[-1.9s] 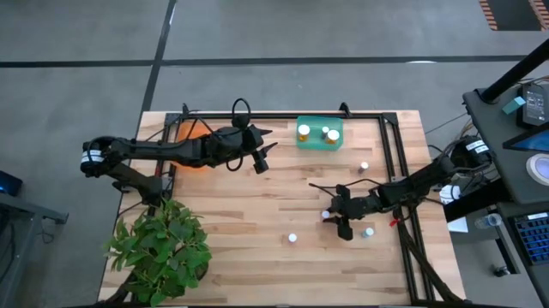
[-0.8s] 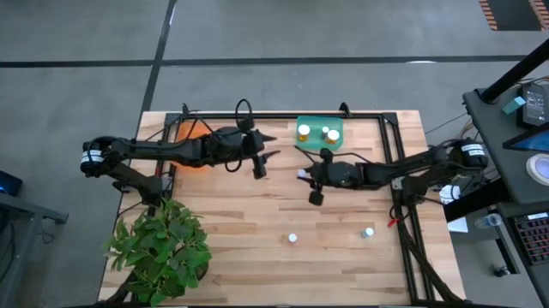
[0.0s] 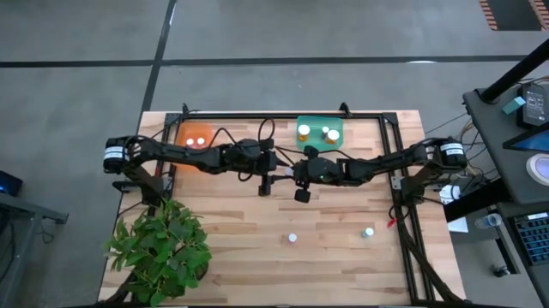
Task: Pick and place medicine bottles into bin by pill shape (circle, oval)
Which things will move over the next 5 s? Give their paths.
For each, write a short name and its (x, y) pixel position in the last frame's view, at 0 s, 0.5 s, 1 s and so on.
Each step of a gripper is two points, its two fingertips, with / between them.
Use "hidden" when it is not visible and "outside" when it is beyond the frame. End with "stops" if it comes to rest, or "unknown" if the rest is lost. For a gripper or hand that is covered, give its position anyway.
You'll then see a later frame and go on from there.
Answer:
pink bottle with white cap: (289, 173) (292, 176) (293, 181) (293, 185) (294, 189) (294, 189) (294, 189) (294, 189) (294, 189) hidden hidden
robot's left gripper: (289, 167)/(288, 177) (288, 167)/(288, 177) (289, 165)/(289, 175) (288, 166)/(288, 176) (282, 168)/(282, 178) (278, 170)/(278, 180) (277, 170)/(277, 180) (280, 167)/(281, 177) (291, 184)/(291, 194) (299, 191)/(299, 202) (297, 183)/(298, 200)
robot's right gripper: (286, 174)/(287, 170) (290, 177)/(291, 173) (292, 178)/(293, 173) (293, 189)/(293, 185) (291, 193)/(292, 189) (292, 194)/(293, 187) (292, 193)/(294, 184) (301, 188)/(302, 177) (318, 179)/(317, 167) (325, 177)/(325, 165) (325, 177)/(325, 165)

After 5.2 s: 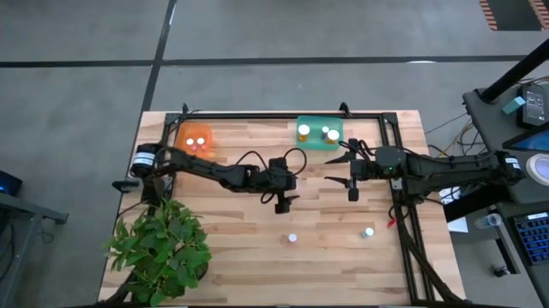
robot's left gripper: (297, 179)/(298, 195) (298, 178)/(300, 193) (296, 180)/(298, 191) (297, 183)/(297, 188) (288, 169)/(289, 174) (245, 134)/(249, 138) (211, 133)/(216, 135) (202, 134)/(207, 136) (191, 143)/(196, 144) (185, 149)/(190, 149) (188, 150)/(193, 149)
robot's right gripper: (325, 176)/(325, 164) (325, 176)/(325, 164) (325, 176)/(325, 164) (325, 174)/(326, 162) (325, 174)/(326, 162) (325, 174)/(326, 162) (325, 174)/(326, 163) (325, 154)/(328, 142) (324, 163)/(326, 151) stops

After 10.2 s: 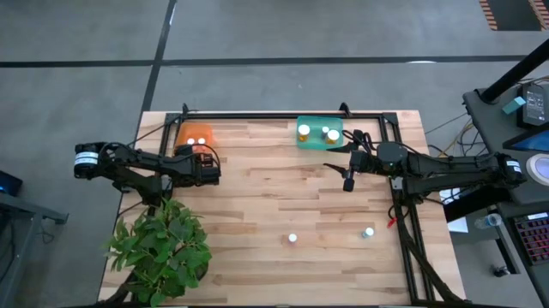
robot's left gripper: (184, 153)/(191, 153) (183, 156)/(196, 155) (184, 153)/(196, 152) (189, 147)/(202, 147) (202, 140)/(215, 144) (229, 127)/(240, 134) (263, 138)/(267, 152) (263, 130)/(268, 144) (259, 125)/(266, 139) stops
robot's right gripper: (324, 163)/(326, 151) (324, 163)/(326, 151) (324, 163)/(326, 151) (324, 163)/(326, 151) (324, 164)/(326, 153) (328, 171)/(331, 161) (339, 187)/(343, 183) (351, 181)/(358, 177) (359, 159)/(367, 153) (363, 166)/(371, 161) (360, 169)/(368, 165)

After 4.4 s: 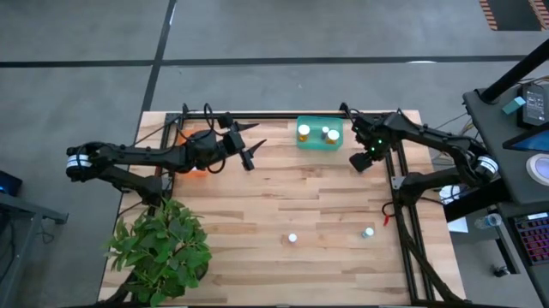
robot's right gripper: (364, 166)/(372, 161) (361, 169)/(368, 165) (359, 169)/(367, 165) (358, 169)/(364, 166) (358, 168)/(362, 166) (348, 157)/(351, 154) (333, 139)/(336, 136) (317, 121)/(320, 117) (316, 126)/(318, 123) (314, 130)/(316, 127) (313, 129)/(315, 126)

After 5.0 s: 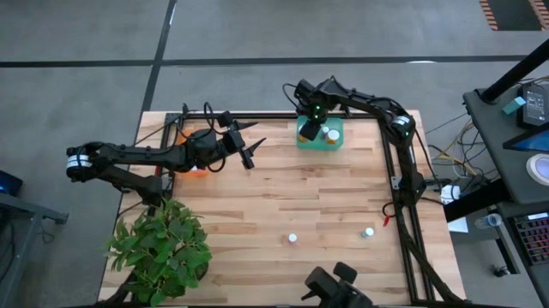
robot's left gripper: (258, 123)/(265, 137) (259, 123)/(265, 137) (259, 123)/(265, 137) (259, 123)/(265, 137) (259, 123)/(265, 137) (259, 123)/(265, 137) (261, 126)/(267, 140) (282, 168)/(283, 184) (292, 207)/(290, 222) (293, 218)/(292, 233) (286, 222)/(287, 236)
robot's right gripper: (313, 129)/(315, 126) (312, 130)/(314, 127) (312, 131)/(314, 127) (312, 132)/(316, 126) (314, 125)/(318, 118) (316, 147)/(319, 140) (324, 183)/(325, 176) (325, 192)/(324, 186) (337, 182)/(336, 178) stops

